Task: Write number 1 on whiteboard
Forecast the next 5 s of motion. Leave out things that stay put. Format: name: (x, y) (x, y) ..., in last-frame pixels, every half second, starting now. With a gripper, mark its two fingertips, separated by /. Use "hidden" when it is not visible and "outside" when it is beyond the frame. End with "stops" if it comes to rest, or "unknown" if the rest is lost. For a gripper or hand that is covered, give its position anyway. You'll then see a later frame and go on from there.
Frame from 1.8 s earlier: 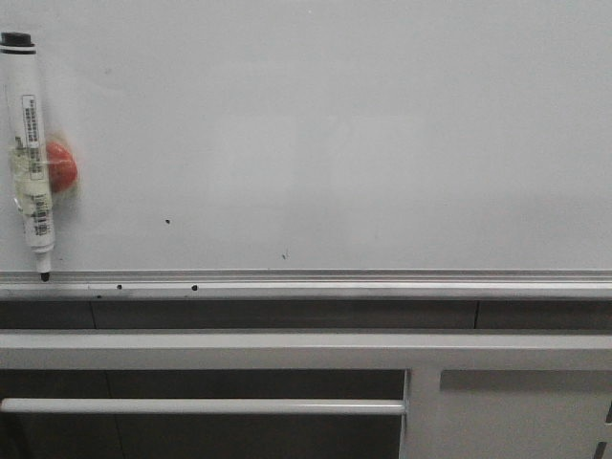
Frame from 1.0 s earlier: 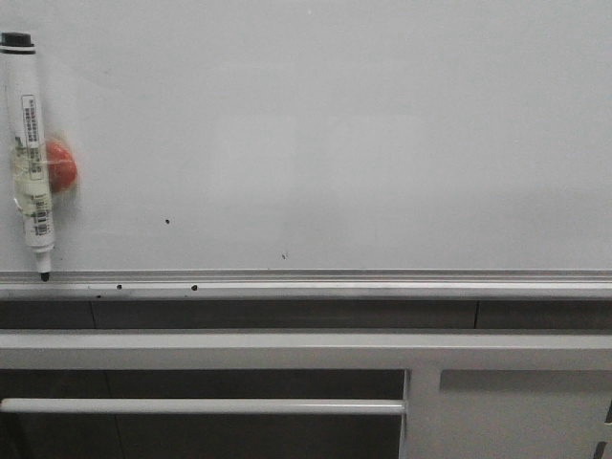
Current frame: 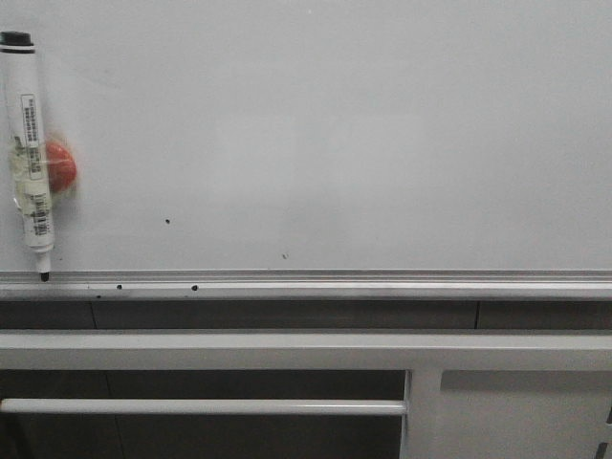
white marker with taped red magnet: (31, 156) (31, 156) (31, 156) (31, 156) (31, 156) (31, 156) (31, 156) (31, 156) (142, 176) (261, 160) (350, 125)
left gripper: outside outside outside outside outside (45, 234)/(4, 226) (73, 218)/(34, 212) (105, 220)/(73, 216) (185, 258)/(159, 248) (255, 258)/(236, 230) (290, 236)/(278, 182)

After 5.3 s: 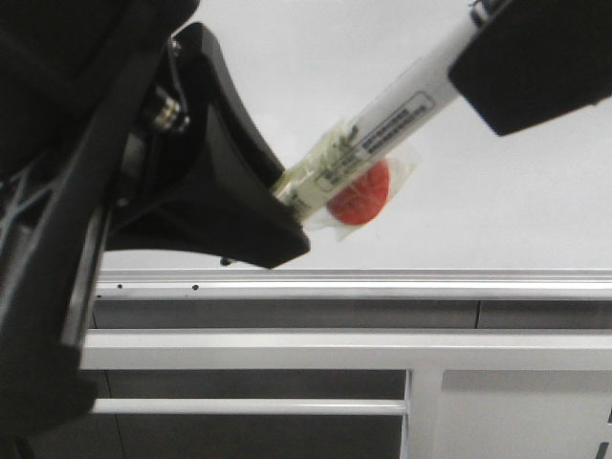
white marker with taped red magnet: (362, 137) (390, 103) (393, 101) (390, 98) (477, 64) (597, 27) (591, 30) (587, 13) (584, 93) (512, 196) (392, 107)
left gripper: (292, 254)/(283, 196) (325, 218)/(312, 154) (328, 217)/(316, 149) (325, 218)/(318, 143) (199, 50)/(180, 8) (1, 76)/(0, 62) (15, 161)/(0, 146) (2, 183)/(0, 170) (2, 181)/(0, 168) outside (82, 206)/(44, 123)
right gripper: (474, 105)/(492, 69) (438, 93)/(458, 68) (424, 76)/(445, 57) (416, 61)/(438, 48) (528, 21)/(550, 6) outside outside outside outside (523, 182)/(545, 168) (409, 78)/(432, 76)

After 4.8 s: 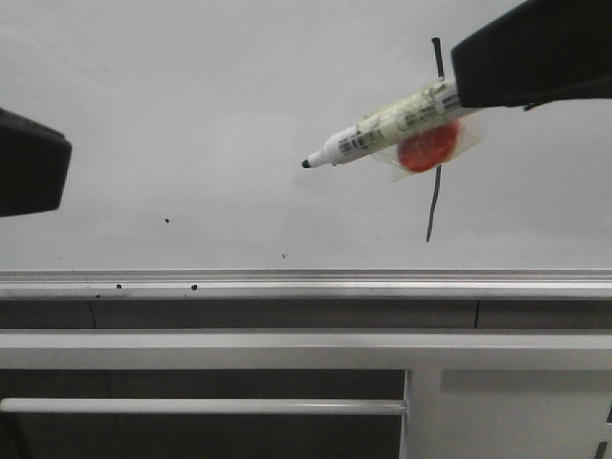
white marker with taped red magnet: (435, 106) (327, 109) (296, 108) (265, 107) (250, 108) (262, 111) (262, 110) (261, 94) (208, 54) (153, 88) (99, 122)
left gripper: (65, 177)/(19, 134) (107, 251)/(82, 105) (144, 251)/(120, 115) (181, 251)/(157, 126) (202, 234)/(183, 135) (201, 192)/(189, 143) (199, 192)/(189, 145) (199, 193)/(187, 145) (182, 182)/(159, 155) (147, 215)/(120, 190) (112, 249)/(81, 225)
right gripper: (457, 78)/(480, 77) (335, 78)/(360, 75) (305, 73)/(331, 71) (274, 68)/(302, 67) (261, 67)/(289, 66) (273, 71)/(300, 70) (274, 70)/(300, 69) (184, 46)/(346, 53) outside outside outside

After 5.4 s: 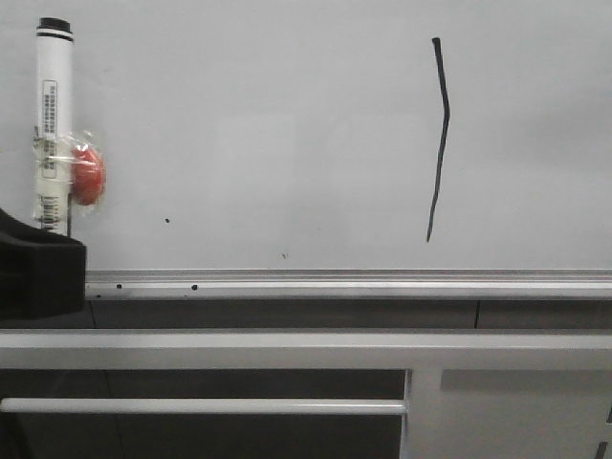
white marker with taped red magnet: (55, 150) (70, 144) (89, 125) (68, 126) (68, 126) (98, 158) stops
left gripper: (84, 275)/(50, 253) (125, 277)/(98, 249) (161, 263)/(116, 231) (154, 237)/(100, 222) (154, 237)/(100, 222) (150, 228)/(81, 193) (142, 231)/(103, 203) (84, 205)/(70, 188) (3, 163)/(0, 158) outside outside

